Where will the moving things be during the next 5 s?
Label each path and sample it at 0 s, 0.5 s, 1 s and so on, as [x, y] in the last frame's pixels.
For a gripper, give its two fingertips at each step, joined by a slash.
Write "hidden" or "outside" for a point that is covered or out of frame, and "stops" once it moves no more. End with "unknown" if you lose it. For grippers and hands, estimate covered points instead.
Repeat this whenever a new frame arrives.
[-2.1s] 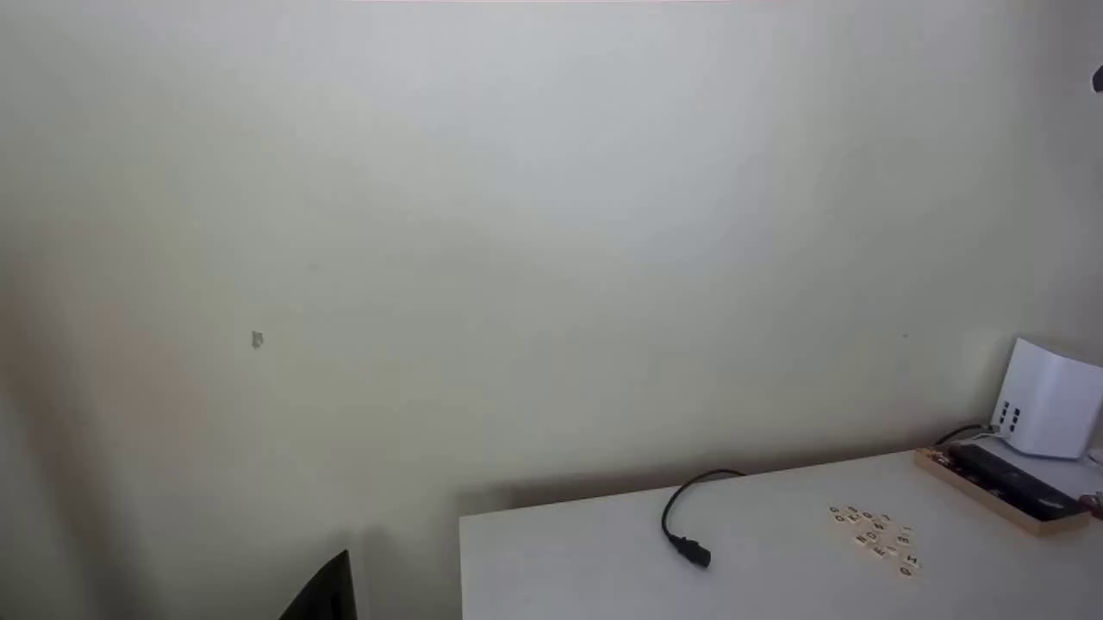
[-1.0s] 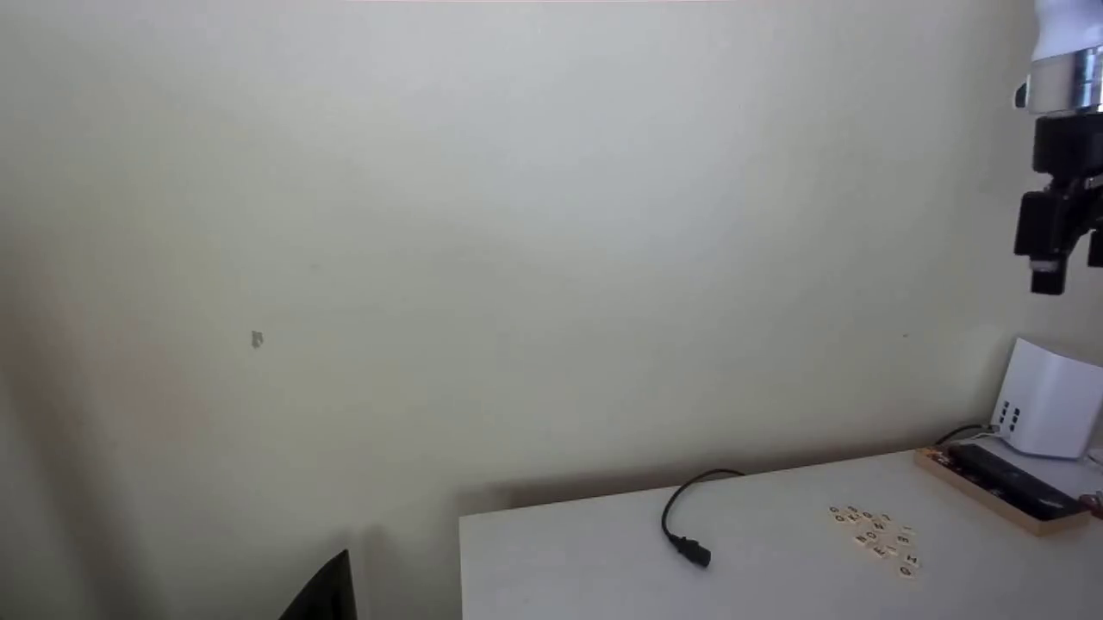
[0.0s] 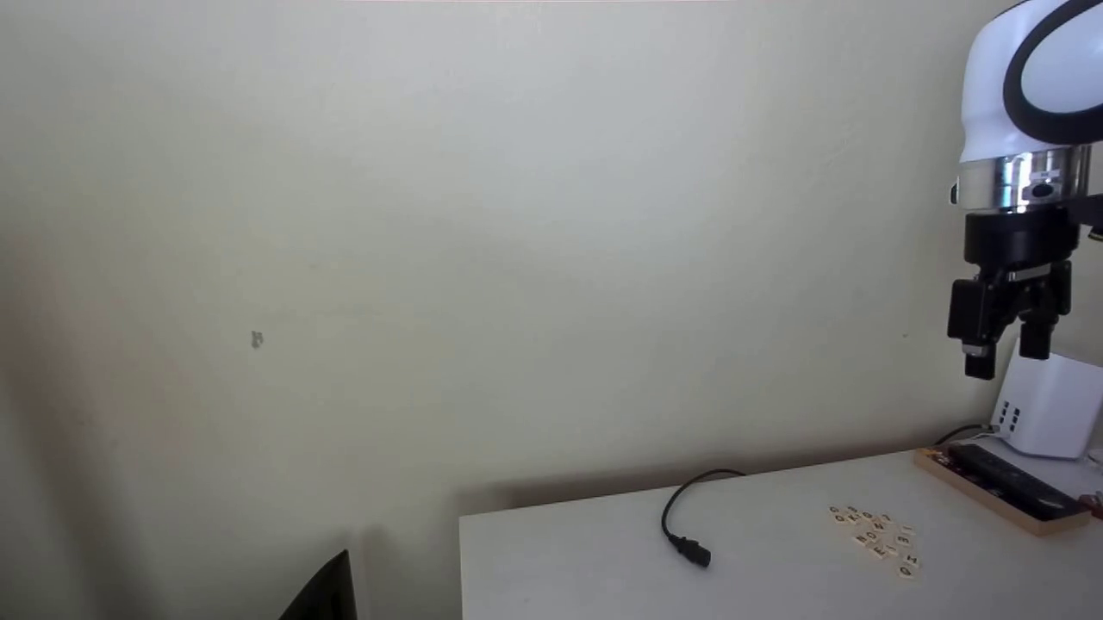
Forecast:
gripper: [1033, 356]/[981, 375] [1033, 368]/[982, 387] [979, 397]/[932, 416] [940, 436]/[900, 456] [907, 461]/[871, 482] [893, 477]/[858, 498] [892, 477]/[857, 499] [879, 489]/[844, 511] [872, 509]/[845, 525] [851, 525]/[843, 529] [843, 534]/[842, 534]

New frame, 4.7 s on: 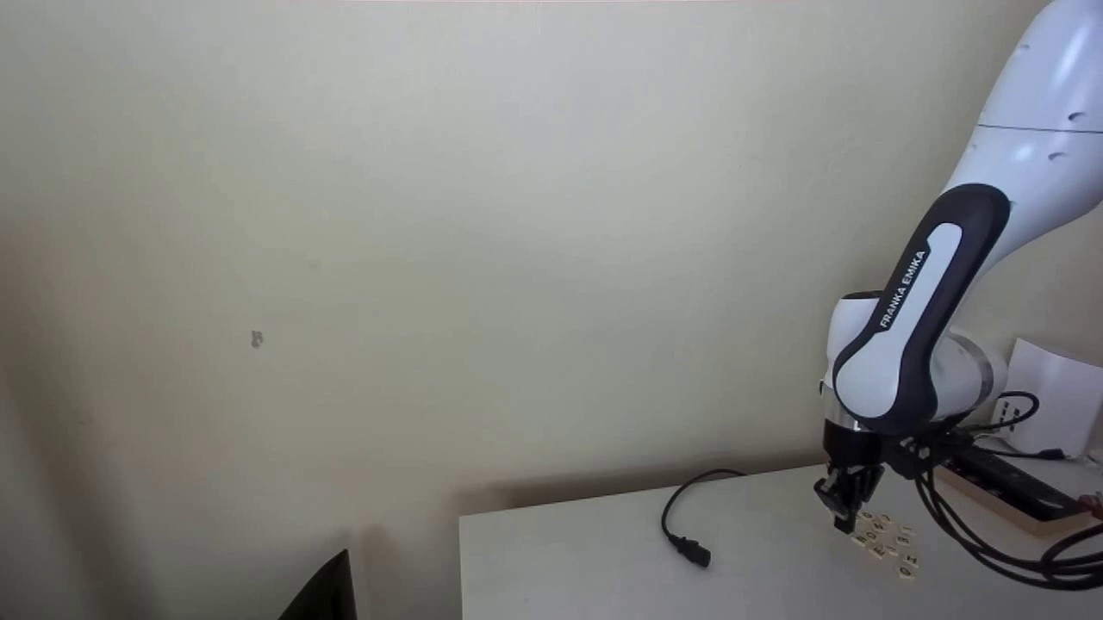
cream letter tile: [860, 541] [860, 541] [860, 541] [860, 541] [860, 541] [856, 542] [845, 546] [842, 548] stops
gripper: [845, 529]/[844, 530] [844, 531]/[843, 532] [852, 530]/[852, 530] [857, 531]/[857, 531] [867, 539]/[866, 539] [859, 541]/[859, 541] [848, 542]/[848, 542] [841, 544]/[840, 544] [838, 545]/[837, 545] [843, 547]/[843, 547] [858, 539]/[858, 539]

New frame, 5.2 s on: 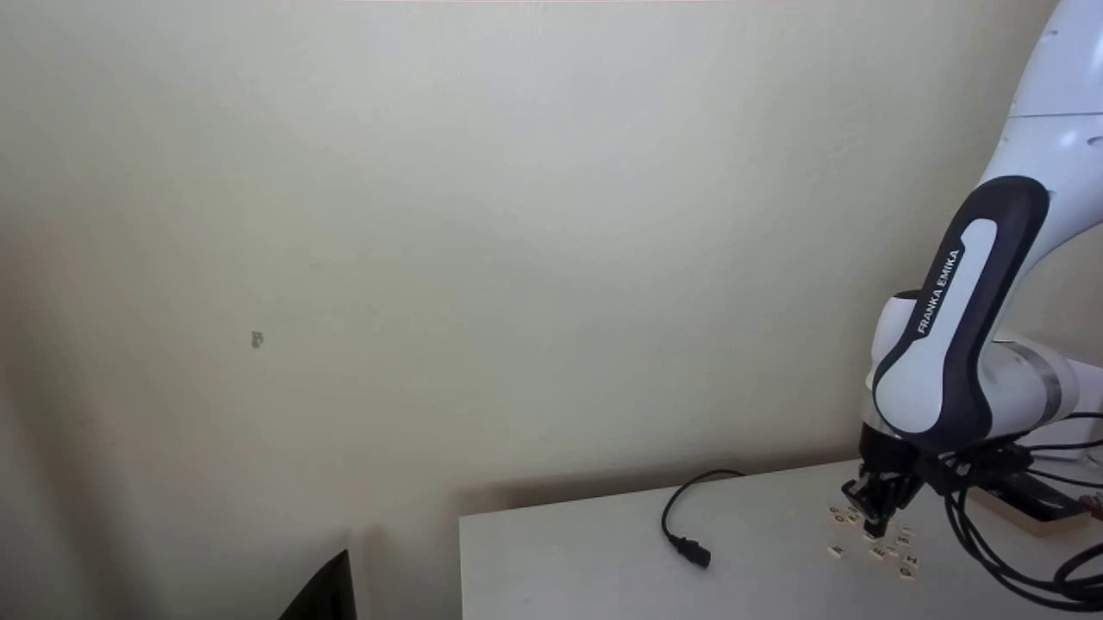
cream letter tile: [877, 551] [877, 551] [877, 551] [877, 551] [877, 551] [869, 551] [859, 550] [854, 549] stops
gripper: [874, 533]/[873, 533] [886, 530]/[885, 530] [887, 540]/[887, 540] [888, 546]/[888, 546] [880, 548]/[880, 548] [872, 549]/[871, 549] [860, 547]/[860, 548] [854, 547]/[854, 548] [852, 547]/[852, 547] stops

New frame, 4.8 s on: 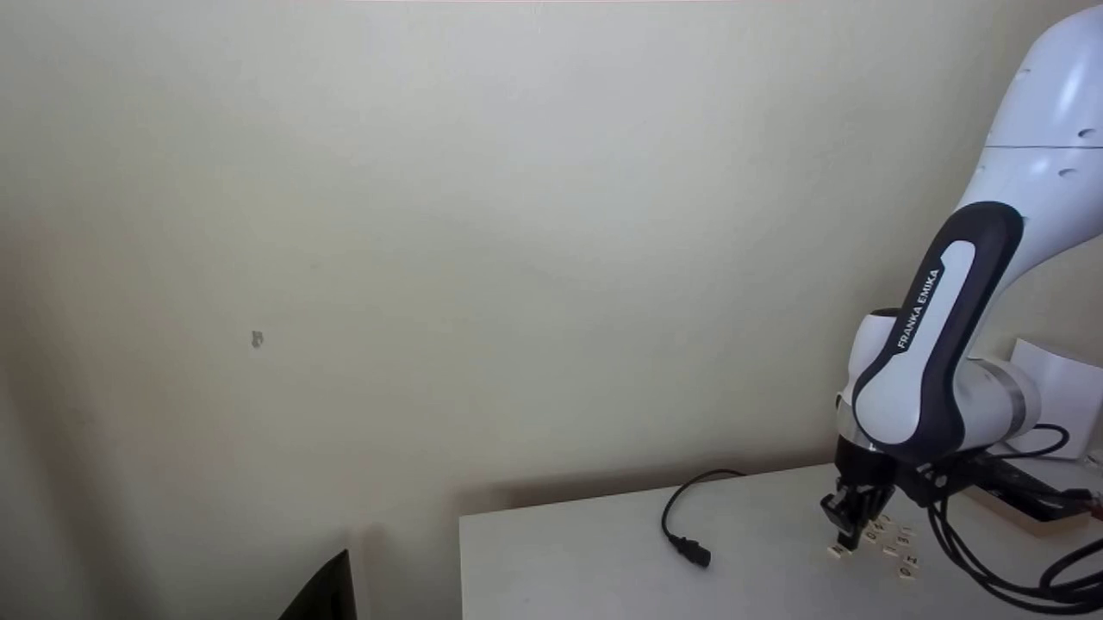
gripper: [847, 545]/[847, 546] [845, 544]/[844, 545] [845, 544]/[844, 545] [845, 539]/[845, 540] [850, 527]/[849, 527] [874, 522]/[874, 522] [882, 524]/[881, 524] [881, 531]/[880, 531] [875, 533]/[875, 534] [867, 534]/[867, 534] [857, 534]/[857, 534]

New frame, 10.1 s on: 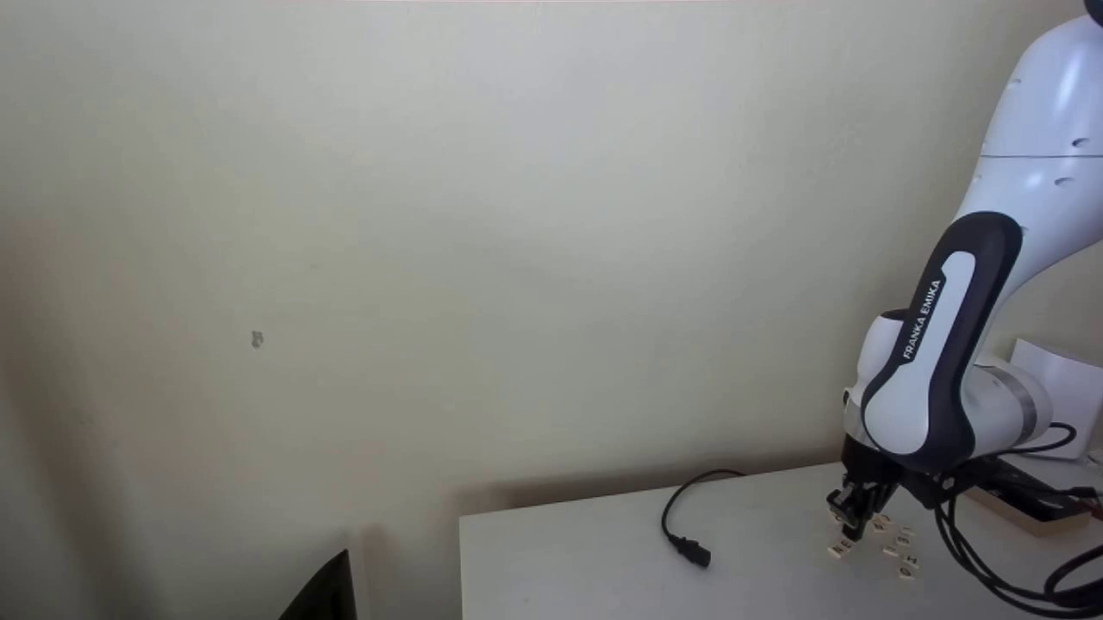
gripper: [851, 536]/[851, 536] [852, 537]/[852, 538] [854, 539]/[853, 539] [854, 539]/[854, 539] [872, 544]/[871, 545] [876, 546]/[875, 546] [868, 546]/[868, 546] [867, 545]/[867, 545] [866, 542]/[865, 542] [861, 540]/[861, 540] [855, 538]/[855, 538]

